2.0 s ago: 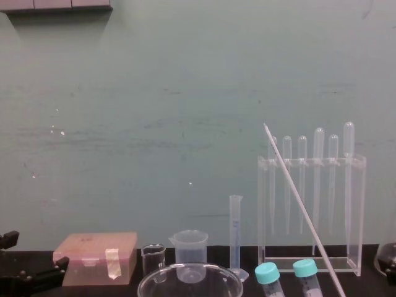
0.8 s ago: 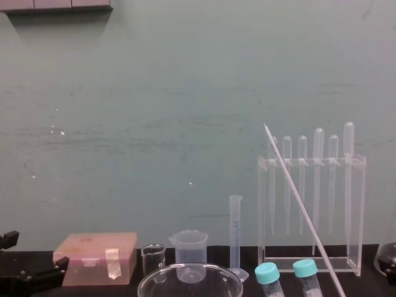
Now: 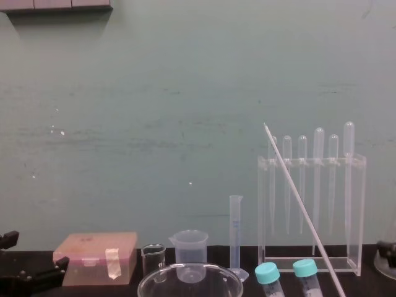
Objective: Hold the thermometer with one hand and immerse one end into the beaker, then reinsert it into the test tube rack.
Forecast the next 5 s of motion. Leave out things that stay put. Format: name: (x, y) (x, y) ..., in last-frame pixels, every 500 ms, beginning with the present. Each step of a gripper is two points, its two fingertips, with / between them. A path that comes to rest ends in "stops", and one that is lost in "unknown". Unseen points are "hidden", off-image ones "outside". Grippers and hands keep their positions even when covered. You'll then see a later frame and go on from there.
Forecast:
white glass thermometer: (319, 244) (319, 244) (319, 244) (319, 244) (318, 244) (317, 243) (316, 241) (318, 216) (327, 131) (291, 50) (199, 110)
right black gripper: (390, 258)/(379, 247) (342, 181)/(362, 181) (297, 180)/(322, 177) (262, 179)/(290, 174) (268, 178)/(288, 174) (275, 177)/(286, 174) (280, 173)/(285, 172) (287, 144)/(292, 144) (317, 76)/(321, 78) outside (171, 24)/(176, 27)

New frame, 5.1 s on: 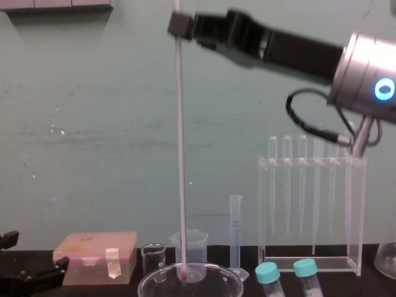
white glass thermometer: (181, 123) (178, 183) (175, 208) (174, 210) (174, 208) (174, 206) (174, 205) (174, 205) (173, 205) stops
right black gripper: (171, 24)/(176, 27) (164, 103)/(168, 105) (160, 136)/(164, 137) (158, 138)/(162, 139) (158, 136)/(162, 138) (158, 135)/(162, 136) (158, 134)/(162, 135) (158, 134)/(162, 135) (157, 134)/(162, 135) (156, 135)/(161, 136) (155, 137)/(159, 138)

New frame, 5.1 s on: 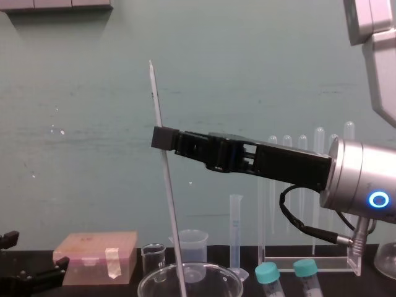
white glass thermometer: (171, 208) (171, 208) (171, 209) (171, 209) (172, 201) (187, 164) (257, 143) (327, 123) (347, 150) (337, 185) (329, 214)
right black gripper: (155, 137)/(159, 139) (155, 138)/(159, 139) (155, 139)/(159, 140) (155, 139)/(159, 140) (155, 130)/(159, 131) (171, 90)/(175, 92) (243, 64)/(247, 66) (314, 39)/(319, 40) (332, 69)/(337, 71) (319, 110)/(324, 111) (308, 148)/(313, 148)

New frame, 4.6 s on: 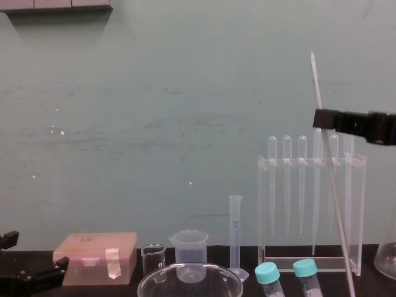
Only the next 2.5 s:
white glass thermometer: (334, 192) (328, 220) (327, 226) (313, 242) stops
right black gripper: (316, 118)/(321, 119) (306, 156)/(311, 155) (303, 164)/(309, 162) (299, 166)/(308, 161) (291, 169)/(311, 159) (382, 233)/(374, 227)

